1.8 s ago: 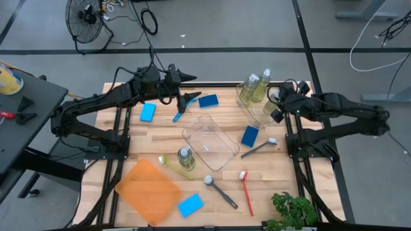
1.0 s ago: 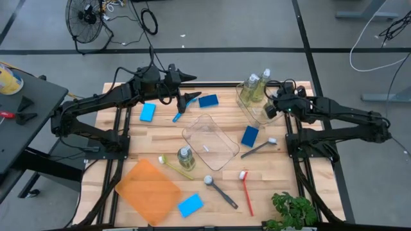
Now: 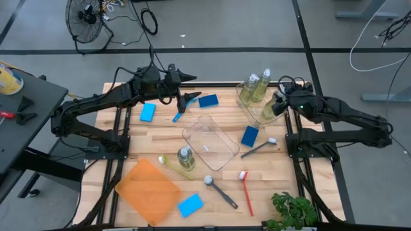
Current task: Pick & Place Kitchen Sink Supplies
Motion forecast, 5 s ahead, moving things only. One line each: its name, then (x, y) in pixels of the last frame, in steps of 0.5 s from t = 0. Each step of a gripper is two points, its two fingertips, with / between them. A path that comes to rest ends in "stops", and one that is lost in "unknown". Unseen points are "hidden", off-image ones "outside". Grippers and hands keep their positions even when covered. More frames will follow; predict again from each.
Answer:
robot's left gripper: (197, 78)/(201, 93) (198, 80)/(202, 96) (200, 88)/(201, 103) (196, 99)/(195, 114) (173, 117)/(171, 131) (171, 134)/(168, 149) (175, 142)/(173, 159) (177, 143)/(178, 159) (180, 142)/(183, 157) (184, 145)/(187, 160) (185, 146)/(188, 159)
robot's right gripper: (274, 93)/(285, 87) (267, 92)/(274, 82) (264, 103)/(267, 92) (263, 117)/(264, 105) (259, 122)/(259, 110) (255, 124)/(256, 112) (255, 124)/(255, 112) stops

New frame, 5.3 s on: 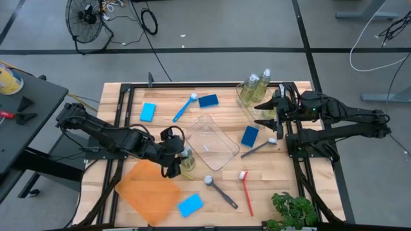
clear bottle of yellow soap: (186, 158) (185, 159) (183, 159) (183, 158) (185, 147) (189, 129) (196, 111) (207, 91) (211, 90) (215, 93) (220, 95)
robot's left gripper: (185, 149)/(187, 158) (186, 151)/(187, 157) (182, 151)/(183, 156) (178, 146)/(179, 152) (179, 133)/(180, 139) (183, 115)/(184, 120) (189, 97)/(190, 103) (203, 78)/(205, 84) (210, 75)/(211, 81) (218, 77)/(219, 83) (222, 81)/(223, 86)
robot's right gripper: (254, 121)/(254, 108) (254, 120)/(255, 107) (254, 119)/(254, 106) (254, 118)/(254, 105) (254, 114)/(255, 101) (254, 111)/(255, 99) (255, 111)/(255, 98) (255, 109)/(256, 97) stops

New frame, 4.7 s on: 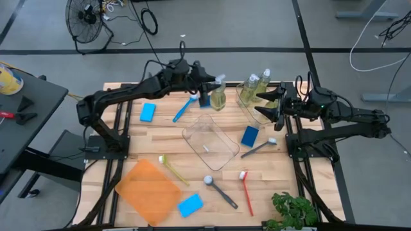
clear bottle of yellow soap: (218, 94) (221, 96) (223, 101) (223, 102) stops
robot's left gripper: (220, 80)/(221, 85) (223, 82)/(225, 87) (227, 88)/(228, 92) (228, 91)/(229, 96) (228, 90)/(229, 96) (228, 91)/(229, 96) (227, 89)/(228, 94) (223, 81)/(227, 91) (215, 72)/(219, 86) (207, 72)/(210, 88) (203, 70)/(206, 87)
robot's right gripper: (255, 107)/(256, 95) (255, 107)/(256, 95) (255, 107)/(257, 95) (255, 106)/(257, 94) (255, 106)/(257, 93) (255, 106)/(257, 93) (255, 106)/(257, 94) (254, 108)/(256, 95) (240, 108)/(245, 97) (229, 105)/(236, 96) (220, 100)/(227, 93)

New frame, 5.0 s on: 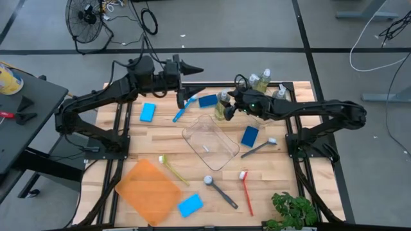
clear bottle of yellow soap: (222, 105) (222, 105) (223, 104) (227, 100) (239, 97) (248, 97) (257, 98) (260, 102) (259, 105) stops
robot's left gripper: (203, 70)/(206, 87) (203, 75)/(205, 91) (203, 75)/(205, 91) (203, 75)/(205, 91) (203, 75)/(205, 91) (203, 75)/(206, 91) (205, 81)/(207, 97) stops
robot's right gripper: (220, 100)/(227, 93) (218, 96)/(225, 90) (220, 94)/(223, 91) (225, 90)/(228, 87) (242, 84)/(245, 82) (253, 85)/(257, 83) (263, 85)/(267, 83) (262, 89)/(266, 87) (260, 94)/(264, 93) (259, 95)/(263, 94) (256, 96)/(262, 94)

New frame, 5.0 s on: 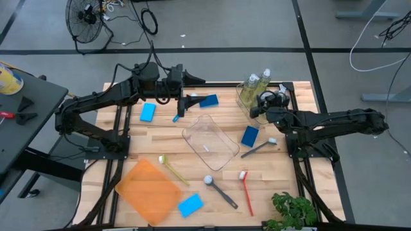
robot's right gripper: (256, 96)/(262, 94) (254, 97)/(264, 92) (254, 97)/(265, 90) (255, 98)/(266, 93) (257, 98)/(268, 93) (259, 99)/(269, 95) (258, 99)/(268, 95) (257, 99)/(268, 95) (253, 102)/(266, 95) (256, 105)/(268, 98) (260, 107)/(271, 98)

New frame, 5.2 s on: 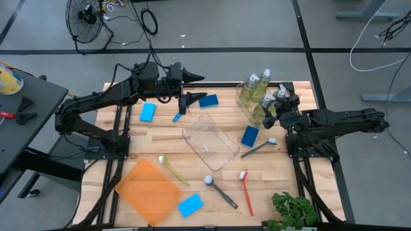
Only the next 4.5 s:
robot's right gripper: (262, 107)/(273, 98) (261, 128)/(268, 118) (264, 151)/(265, 139) (261, 155)/(261, 142) (260, 157)/(258, 143) (262, 157)/(260, 143) (262, 155)/(262, 142) (262, 154)/(263, 144) (262, 151)/(263, 149) (263, 152)/(263, 152)

